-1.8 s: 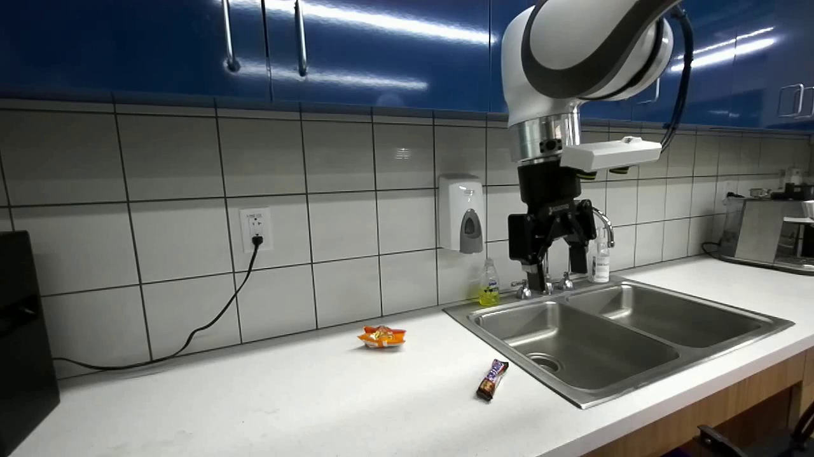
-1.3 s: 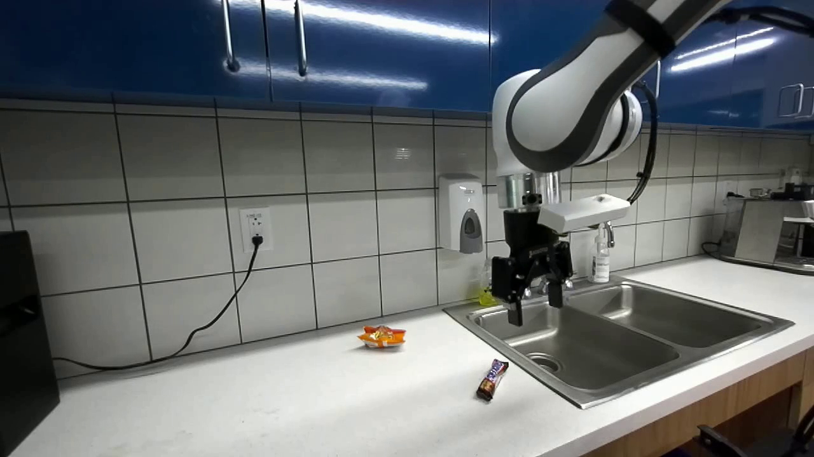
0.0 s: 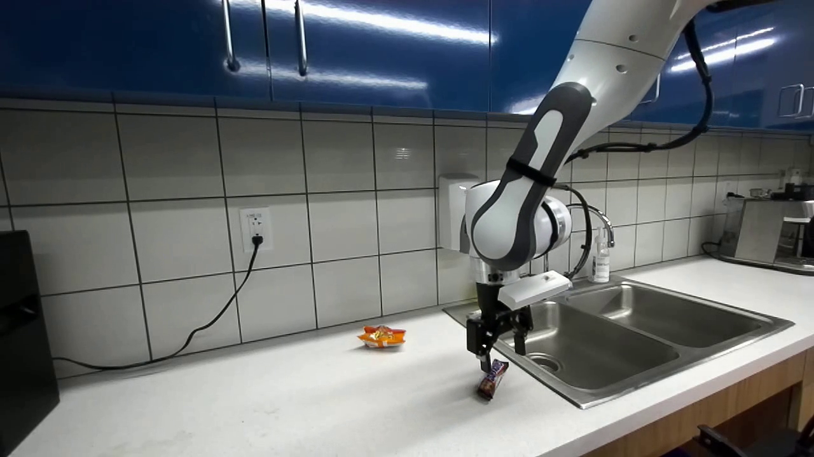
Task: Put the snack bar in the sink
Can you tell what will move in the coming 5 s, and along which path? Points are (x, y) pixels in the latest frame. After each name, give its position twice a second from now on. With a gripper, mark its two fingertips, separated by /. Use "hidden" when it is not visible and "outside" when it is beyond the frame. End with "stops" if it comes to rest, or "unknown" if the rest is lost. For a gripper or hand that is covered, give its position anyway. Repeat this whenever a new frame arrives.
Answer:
gripper: (517, 353)/(488, 370) (515, 354)/(486, 370) (517, 357)/(482, 370) (523, 358)/(481, 364) (520, 361)/(476, 362) (514, 365)/(471, 361) (514, 370)/(473, 365) (517, 373)/(477, 367) (514, 377)/(483, 372) (503, 379)/(492, 377) (501, 378)/(492, 376)

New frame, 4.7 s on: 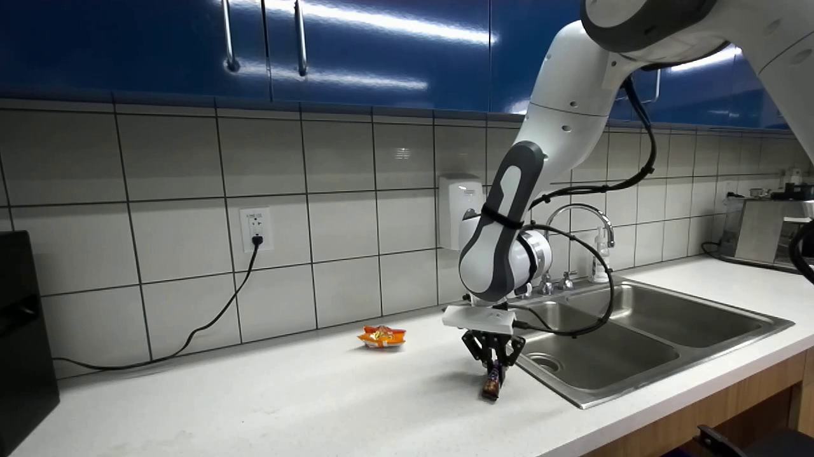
brown snack bar: (493, 381) (490, 377) (486, 355) (499, 343) (524, 333) (553, 327) (581, 327) (591, 345) (589, 358) (583, 368) (577, 378)
gripper: (501, 379)/(492, 377) (499, 375)/(490, 374) (491, 354)/(483, 353) (498, 343)/(490, 344) (519, 333)/(512, 334) (549, 326)/(541, 328) (578, 325)/(570, 326) (587, 345)/(580, 346) (585, 357)/(578, 359) (581, 367)/(574, 368) (579, 380)/(572, 382)

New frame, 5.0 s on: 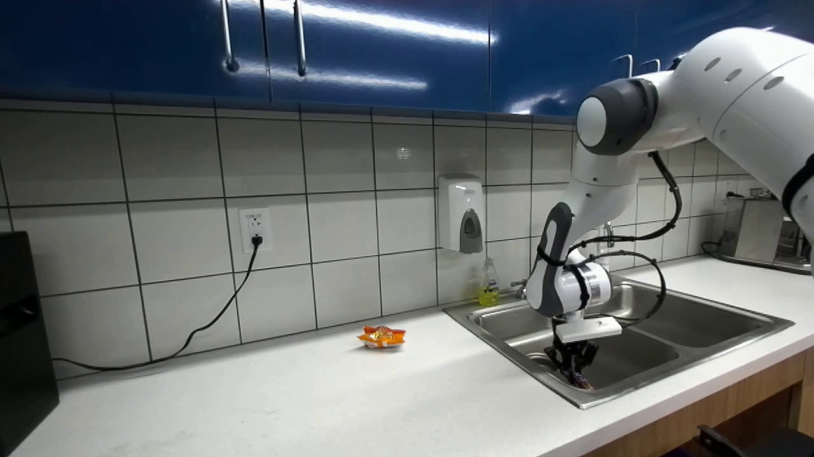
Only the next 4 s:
gripper: (579, 380)/(572, 382) (579, 386)/(572, 387) (578, 386)/(571, 387) (584, 379)/(561, 384) (581, 365)/(552, 372) (571, 347)/(541, 354) (571, 341)/(540, 348) (585, 346)/(552, 353) (594, 337)/(561, 347)

